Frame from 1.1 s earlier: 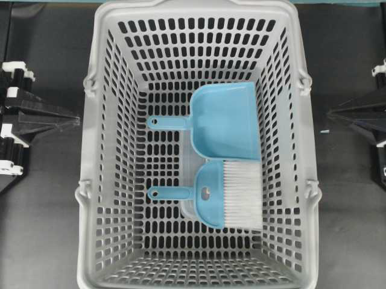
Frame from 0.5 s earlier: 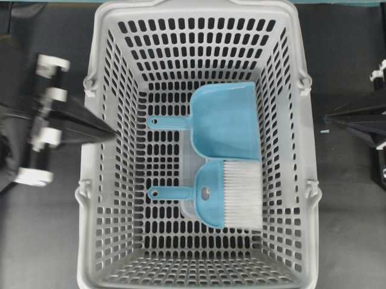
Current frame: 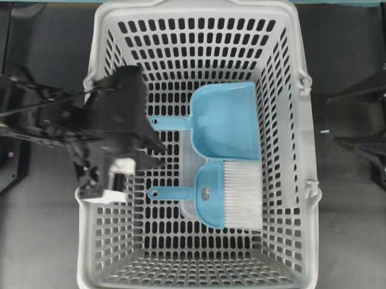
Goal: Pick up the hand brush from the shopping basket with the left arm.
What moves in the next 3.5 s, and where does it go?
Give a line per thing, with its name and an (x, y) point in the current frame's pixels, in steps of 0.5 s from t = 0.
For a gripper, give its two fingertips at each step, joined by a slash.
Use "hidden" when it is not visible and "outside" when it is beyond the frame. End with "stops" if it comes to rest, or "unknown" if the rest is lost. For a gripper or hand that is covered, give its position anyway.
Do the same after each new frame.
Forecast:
blue hand brush with white bristles: (220, 194) (220, 194) (220, 194) (220, 194) (219, 195) (221, 193) (227, 188) (233, 182)
robot's left gripper: (167, 149)/(165, 169) (180, 154)/(181, 201) (173, 171)/(175, 216) (168, 177)/(169, 217) (172, 182)/(173, 215) (174, 199)/(174, 213) (176, 182)/(175, 200) (176, 177)/(175, 195)
robot's right gripper: (346, 151)/(341, 100) (359, 148)/(353, 96) (360, 149)/(354, 96) (358, 150)/(352, 98) stops

